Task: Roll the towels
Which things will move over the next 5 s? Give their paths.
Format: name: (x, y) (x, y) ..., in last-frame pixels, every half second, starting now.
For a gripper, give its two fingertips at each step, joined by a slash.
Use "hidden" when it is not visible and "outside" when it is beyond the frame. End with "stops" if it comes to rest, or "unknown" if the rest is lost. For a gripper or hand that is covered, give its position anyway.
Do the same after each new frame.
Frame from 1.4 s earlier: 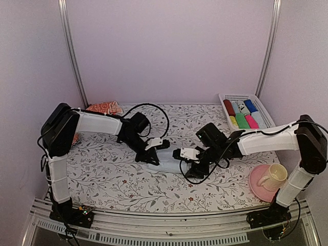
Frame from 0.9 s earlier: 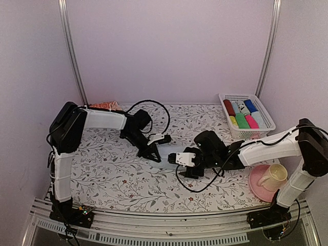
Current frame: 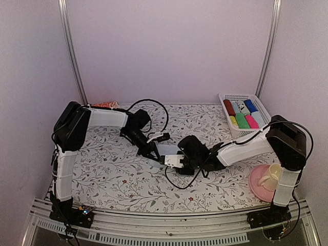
light blue towel: (169, 157) (166, 159) (164, 162) (162, 164) (161, 164) (161, 164) (161, 164) (163, 163) (163, 163) stops
robot's left gripper: (159, 160)/(159, 160) (155, 153)/(155, 159) (143, 142)/(143, 155) (140, 153)/(140, 169) (149, 159)/(147, 174) (151, 162)/(150, 170) (151, 165)/(151, 167) (152, 164)/(151, 166) (153, 164)/(153, 166) (155, 162)/(155, 163) (155, 162)/(155, 163)
robot's right gripper: (176, 167)/(176, 158) (174, 164)/(174, 161) (173, 167)/(173, 164) (169, 171)/(169, 168) (165, 170)/(166, 168) (164, 171)/(165, 169) (164, 173)/(166, 167) (170, 158)/(175, 151) (167, 162)/(172, 156) (167, 163)/(170, 159) (166, 163)/(168, 160)

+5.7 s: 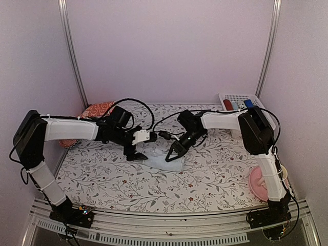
light blue towel: (163, 161) (178, 140) (195, 124) (250, 98) (256, 104) (255, 109) (242, 113) (238, 117) stops
robot's left gripper: (146, 139)/(147, 158) (119, 139)/(124, 156) (118, 141)/(122, 159) (117, 144)/(122, 162) (116, 146)/(121, 164) stops
robot's right gripper: (167, 160)/(168, 160) (187, 128)/(188, 128) (206, 116)/(208, 116) (257, 92)/(259, 93) (266, 102)/(268, 102) (257, 108)/(259, 108) (242, 113)/(244, 112) (236, 118)/(237, 118) (235, 118)/(241, 119) (237, 114)/(247, 114) (226, 113)/(236, 110)

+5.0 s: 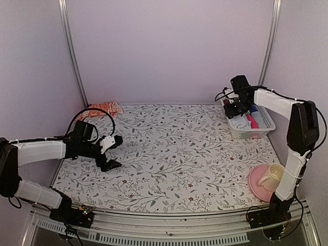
robot's right gripper: (227, 114)/(236, 111) (229, 119)/(238, 115) (232, 119)/(241, 116) (232, 118)/(241, 116) (238, 116)/(247, 115) (238, 119)/(247, 117) (238, 121)/(247, 118) (240, 120)/(245, 118) (238, 119)/(242, 118) (235, 119)/(239, 119) (233, 118)/(242, 118)

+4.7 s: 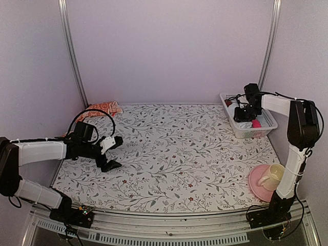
robot's left gripper: (116, 148)/(121, 165) (116, 148)/(121, 165) (116, 148)/(121, 165) (116, 148)/(121, 165) (115, 148)/(121, 165) (115, 148)/(121, 165) (115, 148)/(121, 165) (115, 148)/(121, 165) (115, 148)/(121, 165) (115, 147)/(121, 165) (104, 133)/(113, 147)
robot's right gripper: (233, 120)/(239, 120) (233, 119)/(245, 118) (231, 107)/(242, 106) (225, 105)/(235, 106) (223, 108)/(233, 110) (229, 109)/(239, 112) (229, 108)/(238, 112) (227, 99)/(236, 103) (225, 101)/(234, 106) (228, 102)/(239, 107) (229, 94)/(241, 98)

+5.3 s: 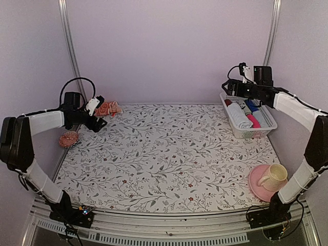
orange patterned towel: (100, 110) (100, 110) (100, 110) (101, 111) (119, 124) (131, 136) (130, 143) (129, 146) stops
robot's left gripper: (95, 113)/(106, 123) (100, 109)/(111, 115) (99, 110)/(108, 116) (106, 114)/(106, 114) (120, 116)/(120, 116) (128, 137)/(128, 137) (135, 143)/(135, 143) stops
robot's right gripper: (222, 86)/(237, 89) (223, 109)/(238, 112) (200, 124)/(214, 123) (185, 130)/(200, 128) (178, 137)/(192, 131) (151, 157)/(162, 148) (127, 161)/(138, 153) (124, 167)/(137, 160) (123, 162)/(139, 156) (127, 152)/(142, 148) (148, 153)/(163, 151)

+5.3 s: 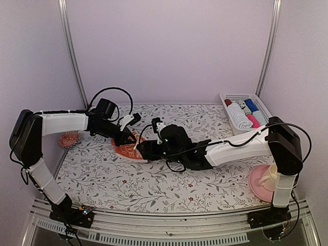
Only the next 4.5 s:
orange patterned towel: (130, 147) (134, 147) (144, 148) (153, 152) (155, 158) stops
robot's left gripper: (137, 141)/(137, 141) (137, 143)/(137, 143) (135, 129)/(135, 129) (134, 126)/(139, 137) (153, 147)/(155, 163) (161, 153)/(163, 167) (163, 154)/(165, 162) (163, 156)/(164, 156) (141, 129)/(141, 129) (126, 144)/(126, 144)
robot's right gripper: (138, 146)/(151, 145) (145, 147)/(146, 146) (174, 139)/(175, 139) (185, 148)/(185, 148) (189, 155)/(190, 155) (190, 159)/(191, 159) (189, 160)/(190, 160) (189, 160)/(189, 160) (191, 160)/(199, 158) (195, 165)/(210, 164)

